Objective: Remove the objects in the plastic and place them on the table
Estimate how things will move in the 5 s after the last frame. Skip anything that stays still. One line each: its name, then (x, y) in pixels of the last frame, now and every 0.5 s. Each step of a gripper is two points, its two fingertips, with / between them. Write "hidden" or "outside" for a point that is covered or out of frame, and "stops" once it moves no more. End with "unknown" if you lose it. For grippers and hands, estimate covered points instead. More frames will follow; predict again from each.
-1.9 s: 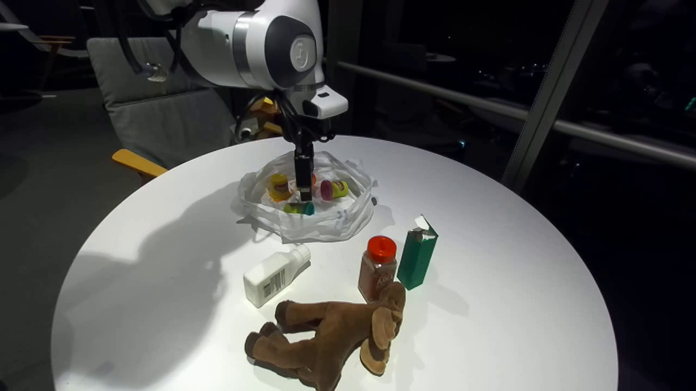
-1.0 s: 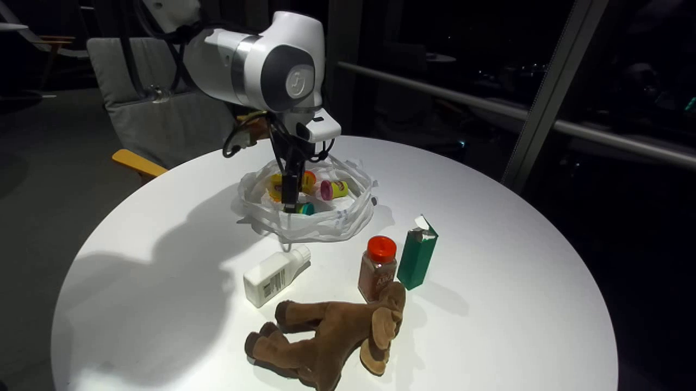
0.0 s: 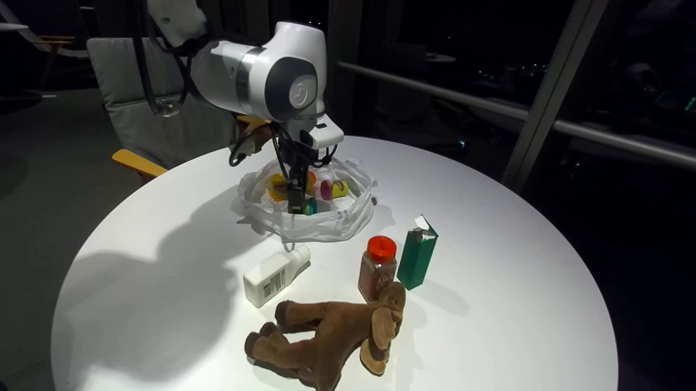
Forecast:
play-doh tub with teal lid: (302, 206) (276, 211) (249, 216) (237, 245) (226, 278) stops
gripper: (298, 216)/(300, 206) (299, 188)/(300, 178) (253, 213)/(251, 202) (214, 269)/(207, 257) (229, 258)/(211, 238) (266, 191)/(244, 174) (302, 181)/(280, 166) (327, 186)/(307, 171) (341, 192)/(321, 178) (344, 197)/(327, 185) (339, 193)/(329, 186)

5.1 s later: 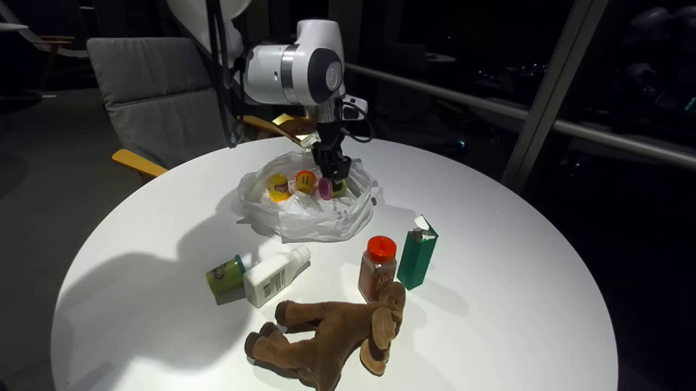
play-doh tub with pink lid: (332, 188) (301, 199) (270, 210) (239, 226) (211, 251) (205, 251) (200, 261) stops
gripper: (338, 191)/(329, 184) (331, 168)/(321, 162) (295, 180)/(286, 173) (243, 234)/(233, 225) (216, 255)/(204, 244) (214, 250)/(200, 240) (215, 249)/(188, 228) (233, 194)/(204, 179) (263, 180)/(226, 175) (295, 165)/(259, 165) (305, 176)/(270, 172)

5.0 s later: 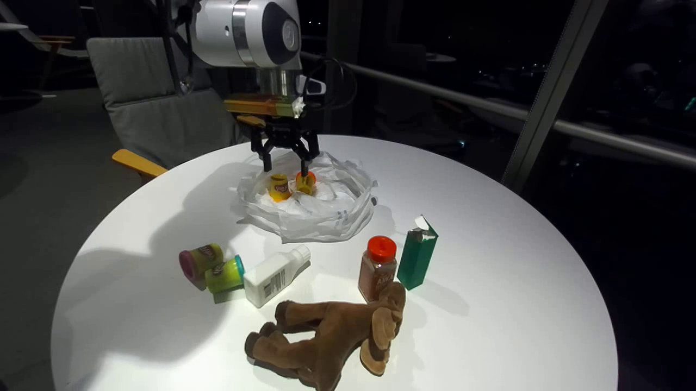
play-doh tub with yellow-orange lid: (280, 188) (280, 188) (280, 188) (276, 186) (257, 184) (238, 182) (203, 213) (167, 259) (160, 270) stops
gripper: (305, 176)/(270, 172) (295, 182)/(263, 175) (293, 190)/(267, 184) (287, 188)/(273, 185) (289, 158)/(275, 155) (265, 154)/(249, 153) (205, 217)/(187, 213) (175, 266)/(149, 264) (191, 257)/(135, 253) (233, 190)/(188, 181) (277, 170)/(240, 162)

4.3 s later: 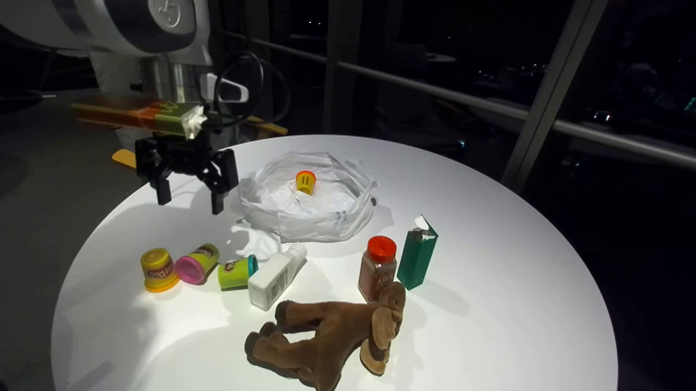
play-doh tub with red-orange lid: (306, 182) (306, 182) (306, 182) (306, 183) (309, 183) (312, 184) (311, 167) (284, 165) (242, 177) (214, 186) (201, 196)
gripper: (216, 213)/(166, 205) (266, 169)/(228, 160) (290, 175)/(255, 170) (317, 174)/(283, 173) (327, 183)/(297, 182) (322, 183)/(307, 183) (324, 174)/(309, 173) (288, 145)/(272, 145) (244, 170)/(226, 170) (226, 190)/(209, 186) (206, 198)/(190, 191)

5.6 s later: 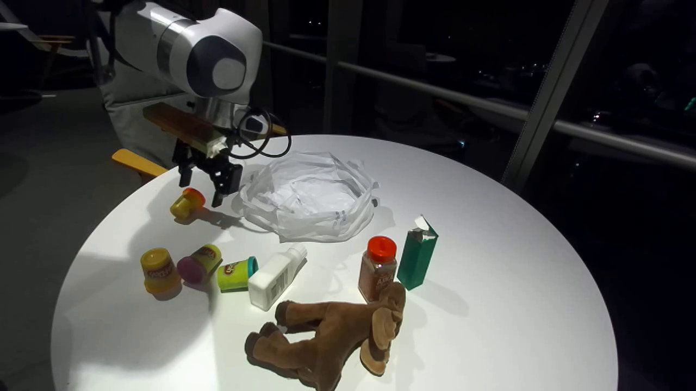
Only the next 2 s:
gripper: (215, 206)/(186, 188) (252, 168)/(224, 151) (294, 141)/(261, 130) (275, 148)/(229, 135) (220, 71)/(164, 69)

